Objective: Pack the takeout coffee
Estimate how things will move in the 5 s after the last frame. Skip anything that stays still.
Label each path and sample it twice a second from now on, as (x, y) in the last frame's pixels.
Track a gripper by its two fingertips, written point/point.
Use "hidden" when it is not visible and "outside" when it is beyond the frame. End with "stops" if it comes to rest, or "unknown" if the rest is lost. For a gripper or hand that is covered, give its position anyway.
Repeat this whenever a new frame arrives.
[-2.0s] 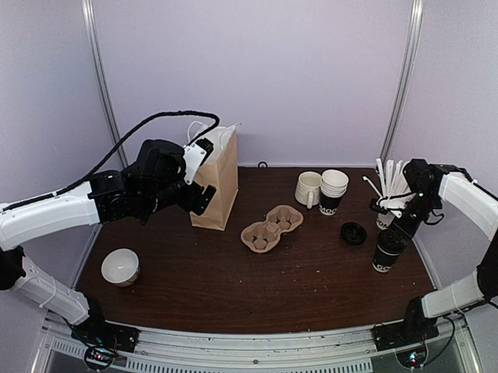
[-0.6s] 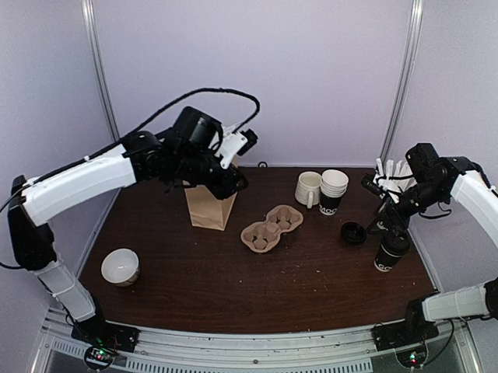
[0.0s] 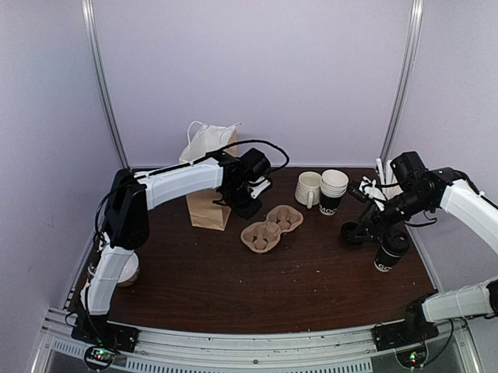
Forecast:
brown paper bag: (210, 177) (209, 177) (209, 177) (209, 177) (209, 177) (209, 177) (209, 177) (209, 177) (208, 178) (200, 192) (200, 189)
cardboard cup carrier: (272, 228) (276, 229) (284, 230) stops
robot's left gripper: (247, 215)/(248, 215) (253, 228)/(253, 228) (274, 250)/(275, 250) (263, 197)/(281, 219) (182, 120)/(212, 129) (179, 139)/(203, 143) (184, 144)/(201, 146) (193, 142)/(197, 143) (193, 146)/(194, 146) (177, 154)/(177, 154) (180, 155)/(180, 155)
robot's right gripper: (351, 238)/(357, 223) (349, 237)/(355, 222) (347, 238)/(353, 223) (346, 238)/(352, 224) (344, 240)/(350, 226) (344, 242)/(351, 227) (341, 237)/(348, 222) (335, 238)/(341, 224) (331, 233)/(335, 217) (306, 232)/(312, 220) (285, 232)/(293, 222)

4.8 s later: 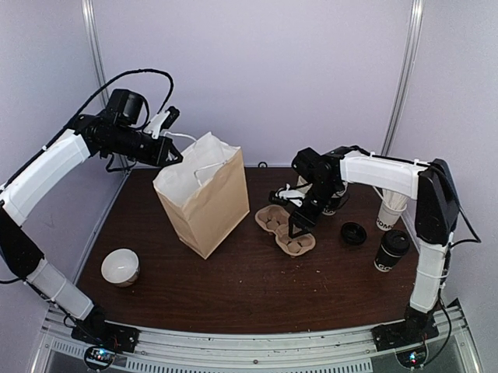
brown paper bag: (204, 194) (196, 183) (195, 180) (196, 181) (196, 180) (196, 180) (196, 181) (202, 184) stops
robot's left gripper: (182, 160)/(182, 160) (176, 153)/(176, 153) (172, 150)/(172, 150) (171, 149)/(171, 149) (171, 149)/(172, 149) (172, 149)/(172, 149) (172, 150)/(172, 150) (178, 153)/(178, 153) stops
robot's right gripper: (292, 236)/(298, 227) (282, 228)/(291, 219) (281, 229)/(290, 221) (278, 231)/(286, 223) (279, 228)/(287, 219) (279, 232)/(287, 224) (282, 230)/(290, 223) (295, 207)/(302, 198) (283, 229)/(291, 221) (282, 231)/(290, 222) (282, 231)/(289, 225)

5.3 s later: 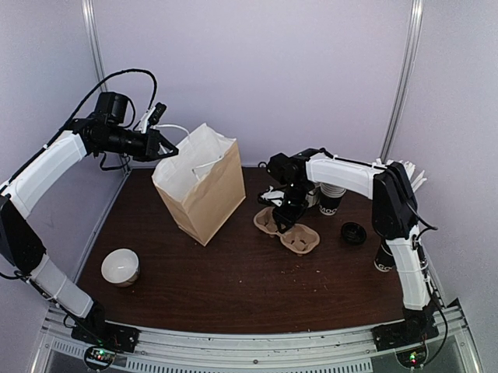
brown paper bag: (201, 184) (206, 184) (236, 194) (270, 234) (281, 237) (287, 245) (289, 254) (290, 261) (291, 261) (290, 260) (288, 255)
cardboard cup carrier: (286, 231) (302, 209) (321, 160) (317, 134) (290, 175) (280, 200) (280, 207) (281, 216) (282, 235) (291, 252) (291, 250)
robot's left gripper: (177, 153)/(178, 153) (177, 153)/(177, 153) (227, 164)/(228, 164) (257, 193)/(257, 193) (273, 197)/(273, 197) (278, 201)/(278, 201) (267, 193)/(276, 200) (237, 160)/(250, 172) (202, 161)/(217, 177) (206, 170)/(218, 183) (254, 193)/(268, 210)
robot's right gripper: (283, 231)/(289, 225) (298, 211)/(304, 204) (325, 149)/(330, 141) (326, 137)/(324, 127) (293, 192)/(288, 181) (282, 205)/(278, 193) (284, 215)/(281, 203) (285, 216)/(281, 204) (303, 230)/(295, 218) (302, 231)/(293, 218) (318, 208)/(309, 189)

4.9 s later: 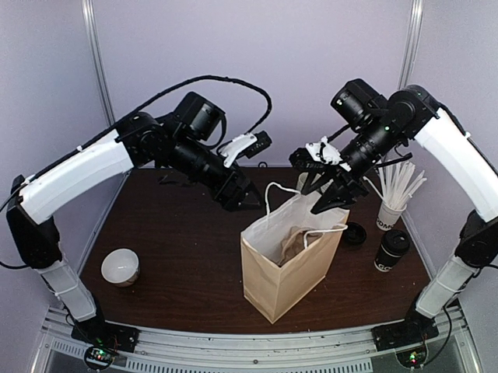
brown paper bag: (290, 257) (276, 239) (254, 230) (256, 272) (254, 275) (251, 267) (251, 261) (259, 259) stops
cardboard cup carrier: (293, 251) (279, 246) (253, 233) (255, 272) (253, 276) (252, 270) (256, 262) (267, 256) stops
robot's left gripper: (250, 188)/(263, 206) (272, 167)/(272, 167) (277, 227)/(277, 227) (271, 244)/(271, 244) (264, 238)/(264, 238) (265, 223)/(265, 223) (266, 221)/(266, 221) (271, 206)/(272, 206) (264, 202)/(265, 202) (256, 196)/(257, 197) (251, 196)/(251, 196)
robot's right gripper: (314, 212)/(305, 193) (342, 190)/(336, 172) (335, 209)/(329, 193) (334, 230)/(326, 214) (320, 269)/(310, 254) (290, 269)/(285, 257) (288, 262)/(287, 252) (289, 253)/(292, 239) (281, 251)/(284, 234) (278, 246)/(280, 227) (281, 249)/(284, 230)

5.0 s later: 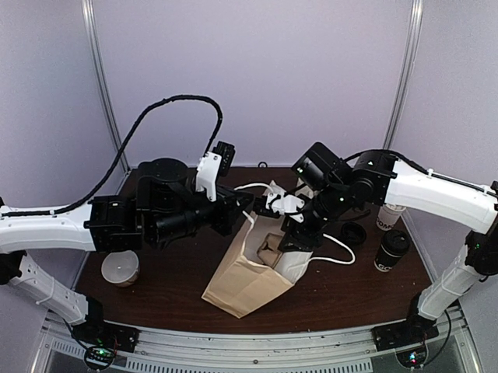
cardboard cup carrier: (265, 255) (264, 254) (258, 252) (262, 254) (261, 255) (260, 255) (262, 260) (261, 263) (257, 267) (254, 266) (249, 257)
robot's left gripper: (250, 196)/(251, 196) (254, 196)/(254, 196) (254, 196)/(254, 196) (254, 195)/(255, 195) (252, 186)/(252, 186) (244, 183)/(245, 183) (260, 188)/(260, 188) (278, 203)/(278, 203) (266, 197)/(266, 197) (264, 196)/(264, 196) (256, 192)/(256, 192)
robot's right gripper: (281, 249)/(284, 230) (276, 250)/(280, 230) (268, 250)/(272, 232) (275, 245)/(276, 237) (281, 238)/(282, 230) (285, 245)/(285, 230) (290, 266)/(286, 252) (292, 271)/(285, 249) (287, 273)/(278, 247) (279, 258)/(272, 236) (271, 236)/(270, 231)

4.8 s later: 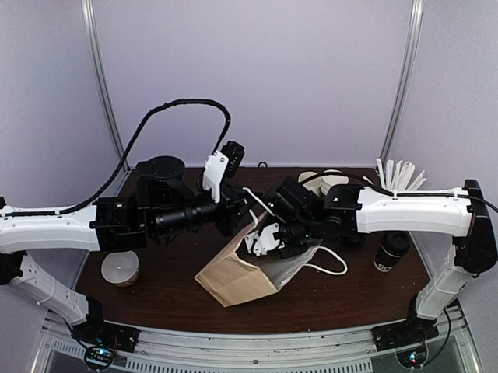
brown paper bag: (255, 259) (254, 241) (244, 241) (237, 238) (234, 233) (223, 222) (213, 220) (209, 224) (229, 231) (215, 227) (206, 225)
cardboard cup carrier: (249, 263) (250, 246) (247, 247) (243, 234) (243, 203) (280, 150) (314, 188) (314, 265) (313, 267) (312, 256) (312, 256)
robot's left gripper: (260, 194)/(260, 194) (248, 185)/(249, 186) (245, 168)/(245, 168) (242, 167)/(242, 167) (230, 167)/(231, 167) (211, 157)/(211, 157) (198, 152)/(199, 152) (206, 156)/(206, 156) (222, 161)/(222, 161) (210, 161)/(210, 161) (212, 169)/(212, 169)
robot's right gripper: (272, 241)/(270, 234) (272, 231)/(271, 229) (266, 231)/(266, 230) (271, 210)/(270, 209) (276, 164)/(276, 164) (315, 128)/(315, 128) (349, 182)/(349, 182) (336, 257)/(336, 256) (335, 254)/(337, 246) (337, 239)/(340, 228) (321, 258)/(320, 247)

